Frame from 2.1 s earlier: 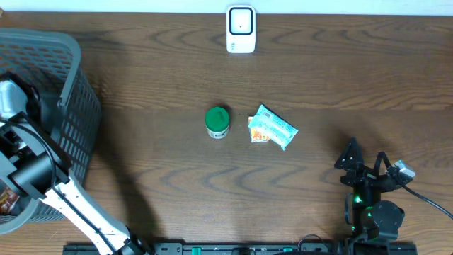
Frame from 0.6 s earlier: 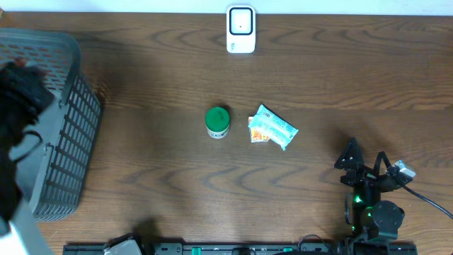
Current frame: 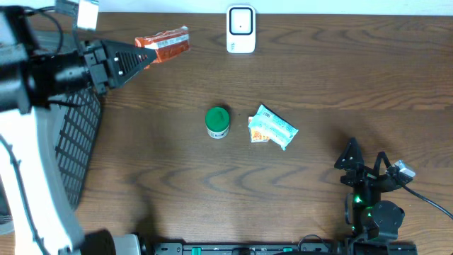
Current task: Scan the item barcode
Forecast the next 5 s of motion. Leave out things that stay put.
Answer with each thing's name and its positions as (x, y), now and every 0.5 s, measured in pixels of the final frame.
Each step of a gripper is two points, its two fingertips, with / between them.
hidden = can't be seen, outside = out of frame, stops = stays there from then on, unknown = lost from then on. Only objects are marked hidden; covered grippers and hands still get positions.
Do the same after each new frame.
red-orange snack bar: (163, 47) (196, 58) (229, 69) (235, 72) (234, 72) (223, 58) hidden (203, 18) (211, 18) (222, 18) (226, 15)
robot's left gripper: (154, 54)/(155, 54) (197, 69)/(197, 70) (218, 79)/(218, 81) (219, 80)/(219, 81) (219, 80)/(219, 81) (216, 72)/(216, 74) (207, 34)/(209, 35) (212, 28)/(214, 29) (234, 29)/(236, 30) (234, 33)/(235, 34) (241, 32)/(242, 33)

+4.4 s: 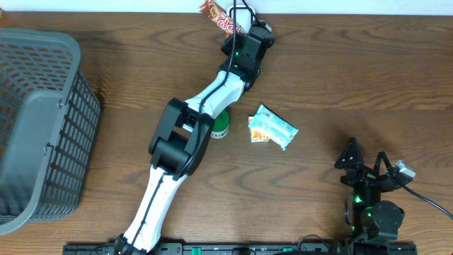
red-orange snack bar: (221, 18) (225, 16) (230, 14) (232, 9) (225, 5) (254, 17) (233, 11) (199, 2) (154, 19) (239, 45) (259, 62)
robot's left gripper: (234, 33)/(235, 34) (238, 31)/(239, 32) (242, 31)/(243, 32) (239, 29)/(239, 30) (227, 11)/(228, 12) (266, 27)/(267, 27) (267, 25)/(268, 25) outside (176, 27)/(177, 28) (238, 51)/(240, 51) (264, 69)/(265, 70)
robot's right gripper: (353, 138)/(380, 151) (353, 138)/(380, 151) (353, 138)/(380, 151) (353, 138)/(380, 151) (353, 138)/(380, 151) (353, 138)/(380, 151) (353, 138)/(380, 151) (354, 138)/(380, 151) (351, 138)/(378, 149) (341, 139)/(371, 154) (299, 106)/(311, 115)

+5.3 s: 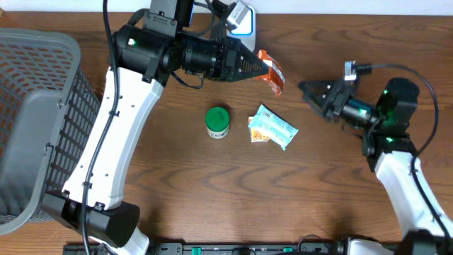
red-orange snack bar: (271, 72) (264, 67) (256, 65) (260, 68) (265, 66) (354, 74) (412, 80) hidden hidden hidden (452, 181)
robot's left gripper: (264, 70)/(265, 69) (259, 58)/(260, 57) (251, 53)/(252, 52) (254, 55)/(255, 54) (258, 58)/(259, 57) (247, 67)/(268, 44) (241, 70)/(271, 57) (239, 69)/(270, 59) (223, 50)/(255, 40) outside (107, 10)/(156, 2)
robot's right gripper: (299, 82)/(302, 90) (289, 87)/(290, 85) (246, 101)/(271, 91) (242, 93)/(276, 79) (268, 80)/(268, 80) (348, 97)/(348, 97) (445, 140)/(445, 140) outside (445, 118)/outside (311, 94)/(343, 105) (266, 135)/(299, 122)

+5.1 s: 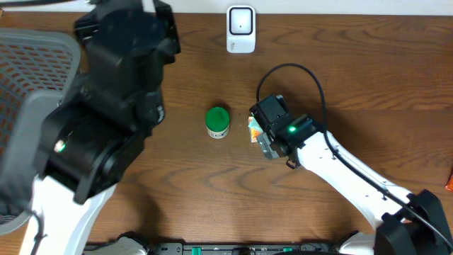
light teal wipes packet: (273, 127) (274, 126) (274, 125) (276, 124) (275, 122) (258, 120) (242, 110) (233, 98) (228, 103) (233, 81) (261, 30)
robot's left gripper: (99, 12)/(149, 4) (75, 20)/(129, 9) (65, 24)/(121, 12) (66, 25)/(121, 13) (66, 27)/(121, 14) (66, 27)/(121, 14) (60, 31)/(116, 18) (59, 31)/(114, 17) (59, 31)/(114, 17) (66, 31)/(120, 17) (75, 33)/(127, 19)
robot's right gripper: (273, 142)/(305, 127) (277, 154)/(301, 137) (279, 140)/(294, 128) (282, 129)/(285, 126) (284, 130)/(284, 130) (268, 135)/(268, 135) (253, 102)/(253, 101) (249, 98)/(249, 98) (246, 101)/(246, 100) (237, 109)/(237, 109) (262, 34)/(262, 34)

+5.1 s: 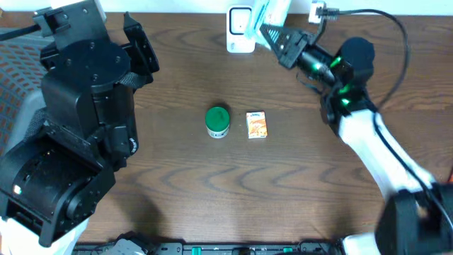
light teal wipes packet: (268, 19) (258, 20) (249, 20) (242, 23) (241, 33) (298, 38) (421, 68) (436, 145) stops
robot's left gripper: (75, 33)/(127, 19) (87, 29)/(137, 17) (102, 25)/(150, 15) stops
robot's right gripper: (262, 27)/(262, 27) (249, 11)/(249, 11) (242, 14)/(242, 14) (240, 33)/(240, 33) (235, 40)/(235, 40) (282, 42)/(283, 42) (429, 96)/(429, 96) (435, 151)/(445, 155) (369, 74)/(399, 92) (267, 95)/(267, 95) (237, 120)/(237, 120)

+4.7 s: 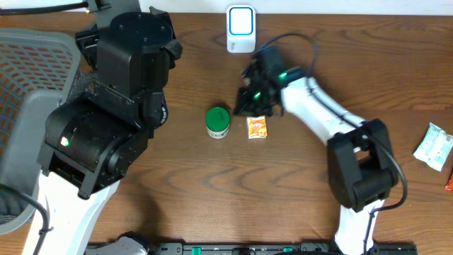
small orange tissue pack: (256, 125) (256, 125) (255, 127) (254, 129) (255, 129) (255, 128) (256, 127) (258, 133) stops
robot's left gripper: (102, 24)/(150, 13) (101, 24)/(150, 13) (102, 24)/(150, 14) (102, 24)/(150, 14) (105, 24)/(153, 15) (105, 24)/(153, 15) (105, 24)/(153, 15) (105, 24)/(153, 15) (110, 26)/(158, 17) stops
robot's right gripper: (233, 114)/(233, 114) (243, 116)/(243, 116) (268, 114)/(268, 114) (258, 112)/(290, 118) (246, 129)/(273, 112) (246, 141)/(267, 120) (249, 132)/(266, 118) (249, 134)/(270, 129) (254, 134)/(285, 138) (246, 135)/(277, 135) (246, 133)/(278, 131)

